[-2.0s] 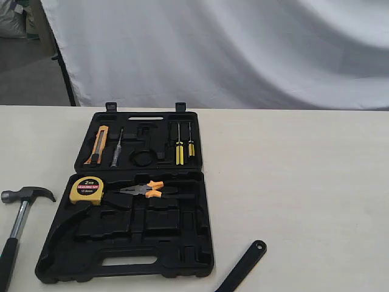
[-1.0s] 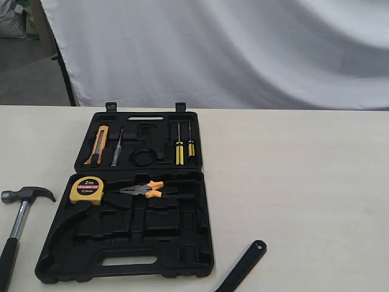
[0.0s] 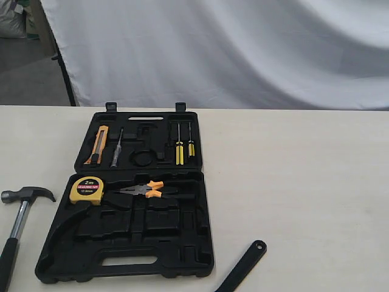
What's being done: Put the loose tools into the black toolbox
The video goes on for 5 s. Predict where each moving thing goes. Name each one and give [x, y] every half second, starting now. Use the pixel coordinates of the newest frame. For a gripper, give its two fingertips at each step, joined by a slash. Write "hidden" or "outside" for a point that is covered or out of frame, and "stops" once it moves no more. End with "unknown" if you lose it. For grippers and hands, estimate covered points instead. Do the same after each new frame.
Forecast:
roll of electrical tape: hidden hidden hidden hidden hidden [106, 291] [85, 281] [136, 160] [138, 144] hidden hidden
robot's right gripper: outside outside [257, 180]/[263, 179] outside/[149, 256] outside outside outside [111, 169]/[142, 149] [101, 173]/[126, 158] [102, 175]/[125, 161] [101, 175]/[125, 162]

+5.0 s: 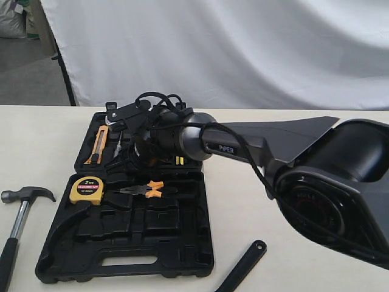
robot's right gripper: [101, 175]/[125, 162] [101, 175]/[125, 162] [92, 160]/[121, 146] [120, 159]/[120, 159] [116, 154]/[116, 153] [112, 160]/[112, 160] [116, 142]/[117, 142] [118, 159]/[118, 159] [122, 103]/[122, 103] [181, 146]/[181, 146] [211, 260]/[211, 259]

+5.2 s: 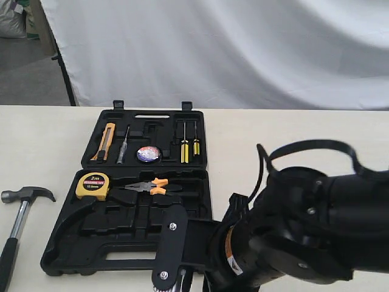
robot's right gripper: outside/[200, 271] outside/[194, 287] outside/[197, 286] outside outside outside/[143, 287] outside outside outside outside [148, 282]/[146, 261]

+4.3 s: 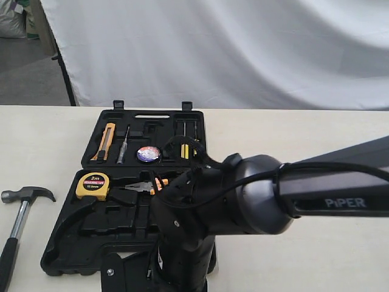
black-handled adjustable wrench: hidden hidden [204, 290] [204, 290] [206, 290] hidden hidden [179, 265] hidden hidden hidden
robot's right gripper: outside outside/[143, 285] [146, 223]/[146, 223] outside outside outside outside [164, 246]/[164, 242] [168, 214]/[168, 214] outside outside

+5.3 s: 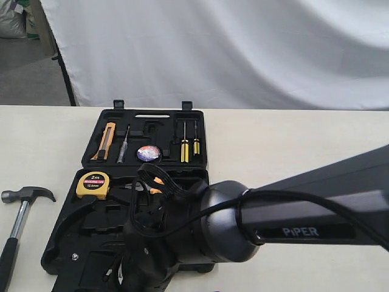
black-handled adjustable wrench: hidden hidden [219, 291] [219, 291] [219, 291] [221, 291] [226, 291] [208, 270] [177, 236] [150, 206] [150, 204]
robot's right gripper: outside outside outside outside outside/[117, 291] outside outside outside [83, 235]/[99, 208] [78, 233]/[93, 208] [78, 233]/[93, 209]

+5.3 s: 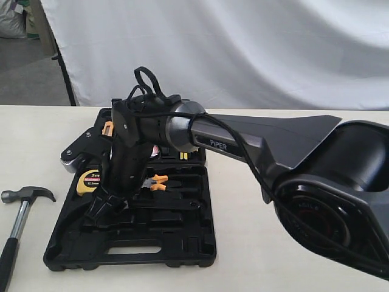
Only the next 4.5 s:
robot's right gripper: [78, 231]/[94, 207] [84, 227]/[99, 202] [85, 226]/[101, 202] [84, 231]/[106, 201] [70, 189]/[94, 160] [104, 214]/[104, 214] [88, 194]/[88, 194] [16, 238]/[29, 227] outside/[13, 239] outside/[6, 252]

